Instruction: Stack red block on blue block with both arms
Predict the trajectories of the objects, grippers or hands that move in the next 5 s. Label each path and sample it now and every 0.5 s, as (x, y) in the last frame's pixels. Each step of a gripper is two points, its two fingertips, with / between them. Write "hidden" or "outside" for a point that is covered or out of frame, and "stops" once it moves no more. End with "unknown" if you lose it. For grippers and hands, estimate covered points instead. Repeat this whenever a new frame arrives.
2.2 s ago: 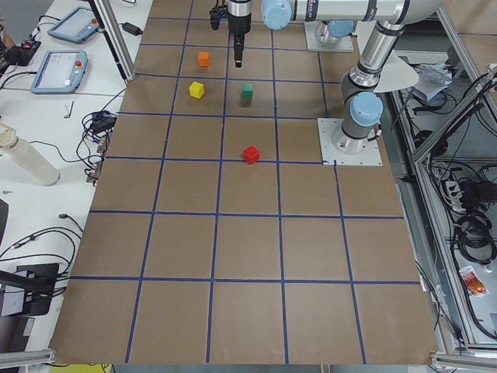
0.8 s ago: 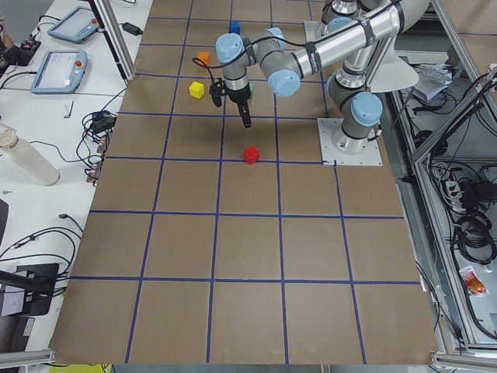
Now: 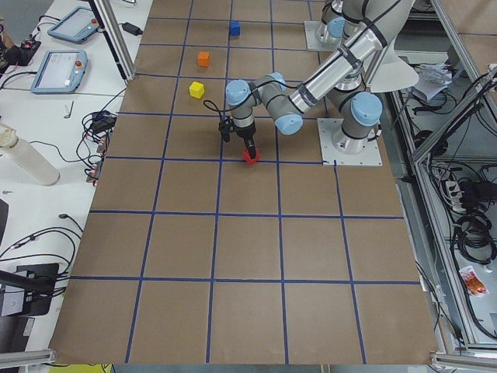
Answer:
red block: (251, 155) (248, 151) (246, 148) (243, 137) (238, 105) (234, 74) (230, 64) (225, 72) stops
right gripper: (253, 158)/(250, 149) (252, 155)/(248, 147) (250, 152)/(247, 144) (248, 141)/(244, 134) (242, 110)/(239, 103) (237, 79)/(234, 72) (232, 68)/(230, 61) (227, 75)/(225, 68) (217, 69)/(216, 63) (205, 58)/(203, 51) (214, 53)/(212, 46)

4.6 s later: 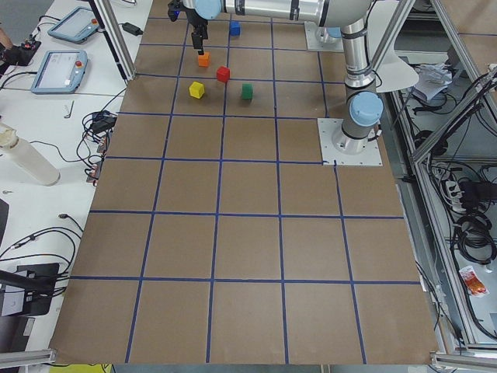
red block: (223, 75) (223, 75) (223, 75) (223, 75) (223, 74) (223, 73) (225, 55) (227, 22) hidden hidden hidden
right gripper: (201, 54)/(200, 48) (218, 52)/(217, 46) (236, 49)/(235, 43) (250, 49)/(249, 42) (249, 53)/(249, 46) (242, 56)/(242, 49) (239, 59)/(239, 52) (238, 61)/(238, 54) (235, 60)/(235, 53) (233, 59)/(233, 52) (231, 58)/(231, 51)
left gripper: outside outside outside (215, 69)/(225, 59) (218, 75)/(227, 66) (220, 75)/(227, 68) (222, 57)/(229, 52) (224, 24)/(231, 19) (227, 20)/(234, 16) (229, 20)/(236, 15) (230, 19)/(238, 15)

